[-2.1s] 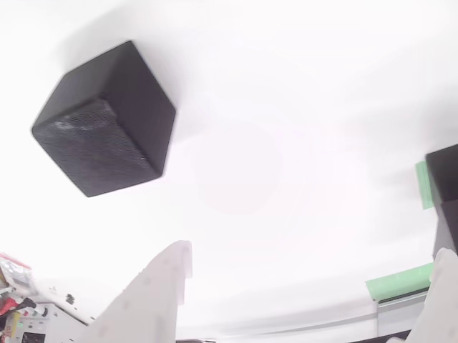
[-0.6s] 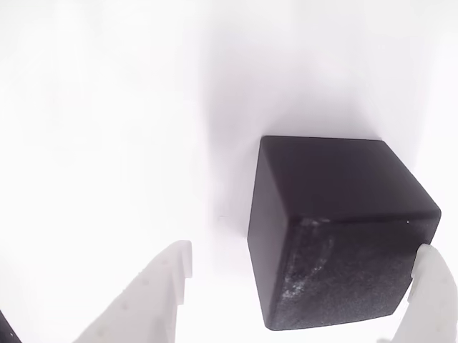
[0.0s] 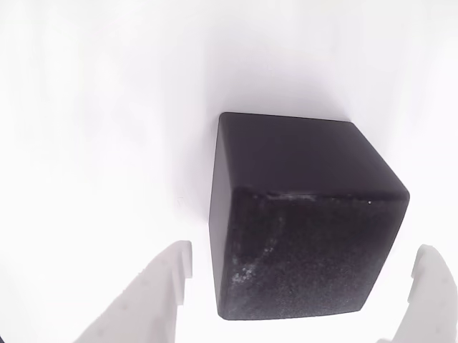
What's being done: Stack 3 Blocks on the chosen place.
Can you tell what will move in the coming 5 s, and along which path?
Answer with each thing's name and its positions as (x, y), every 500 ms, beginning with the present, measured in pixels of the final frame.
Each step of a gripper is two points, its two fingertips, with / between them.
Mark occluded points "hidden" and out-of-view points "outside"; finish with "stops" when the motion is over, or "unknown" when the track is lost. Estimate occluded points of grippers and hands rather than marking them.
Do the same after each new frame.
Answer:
black cube with scuffed top: (301, 212) (287, 256) (284, 254) (281, 249) stops
black cube with sharp edges: hidden hidden hidden (404, 4) (326, 39) (179, 104) (185, 149) (200, 132) (209, 128) (213, 129) (218, 120)
white gripper: (186, 242)/(424, 245) (181, 242)/(402, 242) (180, 242)/(396, 241) (179, 242)/(390, 241) stops

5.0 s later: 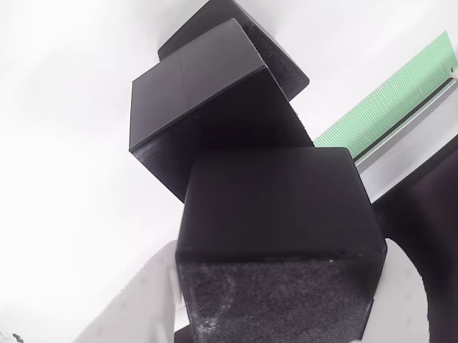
black cube with scuffed top: (280, 247) (282, 247) (282, 247) (282, 247) (282, 247) (282, 247) (289, 198) (284, 172) (223, 87) (212, 91) (212, 108)
black cube with sharp edges: (218, 120) (219, 116) (223, 122) (227, 125) (230, 128) (233, 130) (227, 126) (224, 110) (165, 39) (138, 67) (121, 106)
white gripper: (179, 242)/(388, 240) (180, 242)/(390, 240) (180, 242)/(390, 240) (180, 242)/(390, 240) (180, 242)/(390, 240) (180, 242)/(390, 240) (186, 242)/(402, 241) (186, 242)/(403, 242) (187, 242)/(241, 242) (186, 242)/(226, 243) (186, 243)/(226, 244)

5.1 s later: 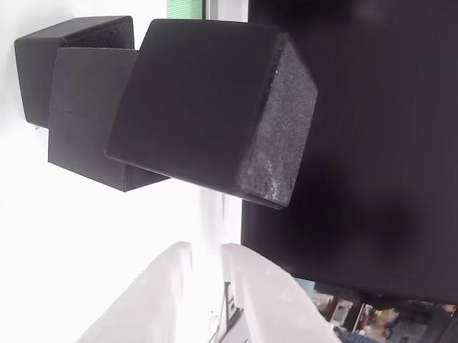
black cube with scuffed top: (213, 112) (268, 113) (328, 116) (389, 126) (428, 134) (430, 139) (432, 144) (433, 150) (426, 189) (425, 200) (425, 200)
black cube with sharp edges: (116, 116) (157, 118) (201, 122) (245, 130) (274, 137) (276, 143) (278, 149) (278, 155) (274, 187) (273, 196) (273, 197)
white gripper: (186, 243)/(225, 244) (186, 243)/(225, 244) (186, 243)/(225, 244) (186, 243)/(225, 244) (186, 243)/(226, 244) (186, 243)/(230, 244) (186, 243)/(235, 243) stops

